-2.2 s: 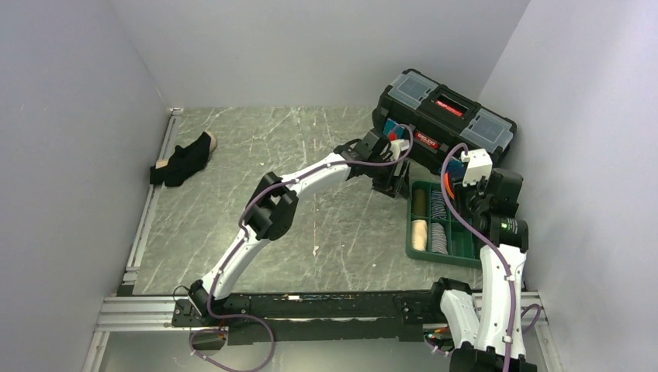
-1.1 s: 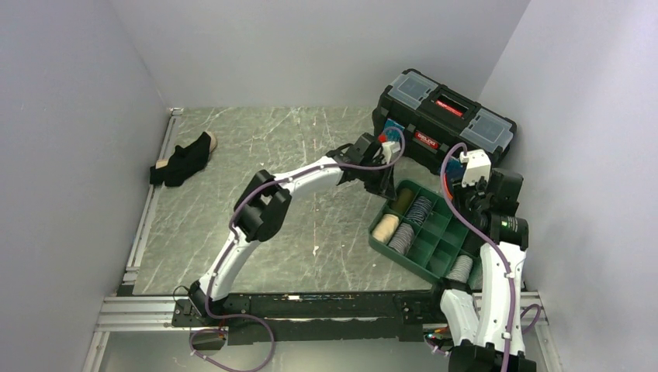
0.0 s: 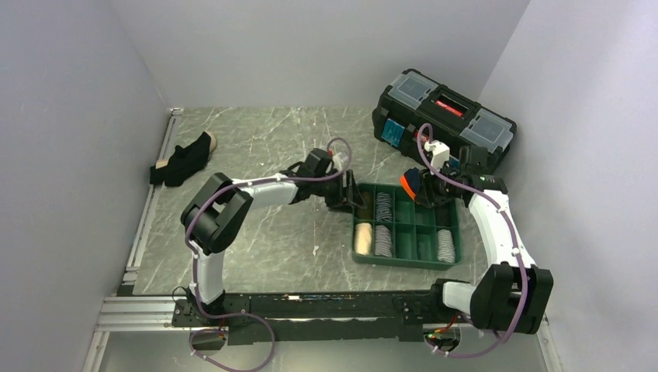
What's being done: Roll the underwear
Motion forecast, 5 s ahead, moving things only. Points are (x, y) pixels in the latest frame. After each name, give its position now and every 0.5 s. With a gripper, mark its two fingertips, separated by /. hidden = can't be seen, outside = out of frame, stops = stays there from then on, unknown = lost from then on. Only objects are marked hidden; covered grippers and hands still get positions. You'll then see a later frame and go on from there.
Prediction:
green divided organizer tray: (406, 225) (414, 227) (413, 227) (411, 225) (394, 217) stops
rolled navy underwear with orange waistband: (412, 184) (409, 191) (407, 194) (404, 193) (382, 183) (392, 175) (400, 182) stops
robot's left gripper: (353, 210)/(366, 206) (352, 211)/(368, 209) (336, 191)/(355, 193) (318, 169)/(337, 171) (298, 157)/(318, 158) (286, 157)/(307, 163) stops
robot's right gripper: (417, 198)/(424, 194) (414, 205)/(421, 201) (412, 207)/(420, 204) (409, 206)/(416, 203) (388, 195)/(394, 191) (402, 185)/(410, 181) (410, 193)/(419, 188) (410, 197)/(417, 192) stops

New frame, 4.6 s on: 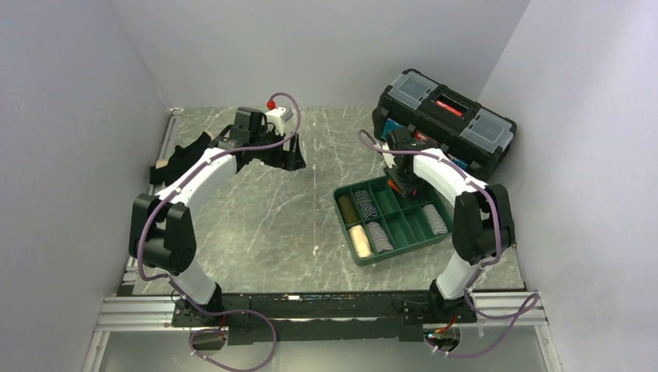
rolled navy underwear with orange waistband: (399, 185) (394, 184) (390, 185) (387, 188) stops
robot's right gripper: (408, 195)/(416, 190) (405, 196)/(412, 190) (396, 194)/(403, 188) (390, 197)/(397, 192) (388, 199)/(395, 194) (388, 207)/(395, 202) (386, 206)/(392, 201) (383, 205)/(392, 198) (380, 200)/(392, 191) (384, 195)/(391, 189) (388, 205)/(392, 202)

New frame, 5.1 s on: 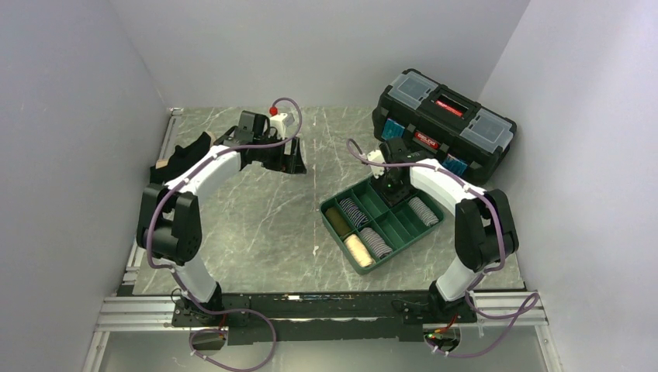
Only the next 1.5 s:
robot's left gripper: (287, 166)/(306, 171) (261, 149)/(283, 156) (208, 142)/(239, 149) (194, 158)/(228, 167)
robot's right gripper: (388, 204)/(392, 201) (392, 175)/(410, 163) (422, 156)/(454, 147) (432, 168)/(466, 163)

